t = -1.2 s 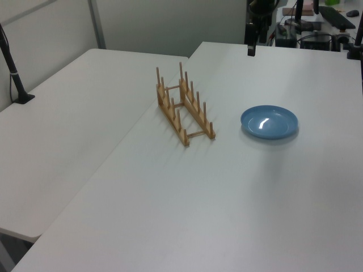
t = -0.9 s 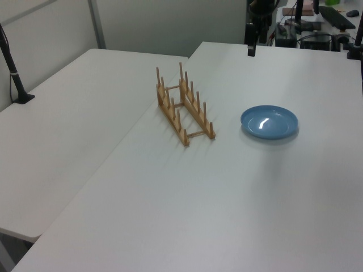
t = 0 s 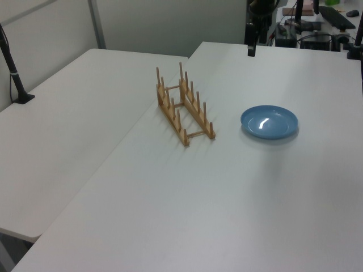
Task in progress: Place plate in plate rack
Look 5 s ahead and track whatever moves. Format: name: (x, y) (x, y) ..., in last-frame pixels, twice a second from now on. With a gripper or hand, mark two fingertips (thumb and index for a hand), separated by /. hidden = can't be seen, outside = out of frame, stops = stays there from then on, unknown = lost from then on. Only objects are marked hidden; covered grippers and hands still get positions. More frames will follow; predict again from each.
blue plate: (269, 122) (269, 122) (269, 122) (269, 122) (269, 122) (269, 122) (268, 121) (257, 113) (241, 94) (217, 71) (191, 58)
gripper: (261, 43)/(251, 55) (261, 42)/(252, 54) (265, 40)/(261, 52) (267, 61)/(271, 71) (269, 92)/(273, 101) (267, 102)/(270, 109) (267, 107)/(268, 109) (254, 98)/(254, 99) (244, 71)/(244, 72) (224, 50)/(224, 51) (206, 38)/(205, 39)

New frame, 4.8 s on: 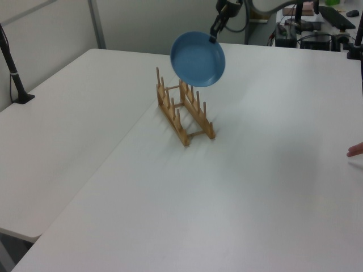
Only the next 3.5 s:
blue plate: (197, 59) (184, 56) (179, 64) (177, 74) (180, 85) stops
human hand: (362, 162)/(348, 155) (362, 160)/(348, 152) outside outside outside outside outside (361, 172)/(344, 161)
gripper: (212, 40)/(211, 41) (203, 37)/(202, 38) (197, 42)/(196, 42) (193, 51)/(192, 52) (195, 62)/(194, 65) (200, 50)/(192, 63) (223, 49)/(209, 63) (250, 52)/(237, 64)

